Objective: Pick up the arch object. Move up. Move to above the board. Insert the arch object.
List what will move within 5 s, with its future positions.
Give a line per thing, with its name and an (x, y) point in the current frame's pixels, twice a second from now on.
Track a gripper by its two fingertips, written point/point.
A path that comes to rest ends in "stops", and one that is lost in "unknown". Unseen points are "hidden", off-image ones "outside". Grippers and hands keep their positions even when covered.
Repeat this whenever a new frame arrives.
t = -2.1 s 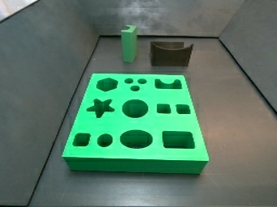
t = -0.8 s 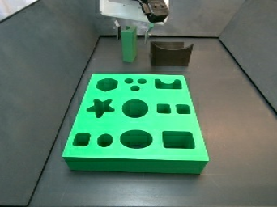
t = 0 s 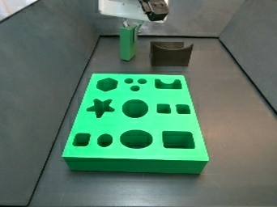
green arch block: (128, 42) (127, 41) (128, 25) (128, 9) (128, 2) hidden hidden hidden (124, 1) (130, 2) (142, 4)
gripper: (138, 42)/(127, 40) (137, 40)/(127, 38) (138, 24)/(127, 23) (139, 1)/(127, 1) outside outside outside outside outside outside outside

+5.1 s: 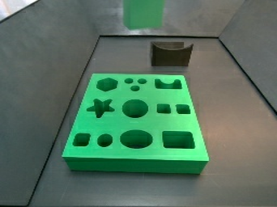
green arch block: (144, 4) (156, 21) (163, 40) (165, 61) (167, 64) (167, 64) (168, 64) (168, 64) stops
gripper: outside (166, 17)/(159, 12) (170, 47)/(166, 40) (169, 67)/(167, 59) (176, 71)/(172, 62) (172, 70)/(169, 62) (174, 70)/(170, 62) (173, 70)/(170, 61) stops

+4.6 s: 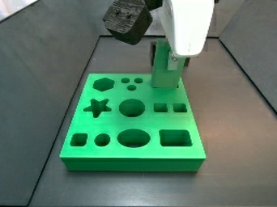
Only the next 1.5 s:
green arch block: (168, 64) (166, 64) (163, 73) (161, 79)
gripper: (173, 71)/(170, 62) (171, 71)/(168, 62) (167, 79)/(164, 70) (164, 88)/(161, 79)

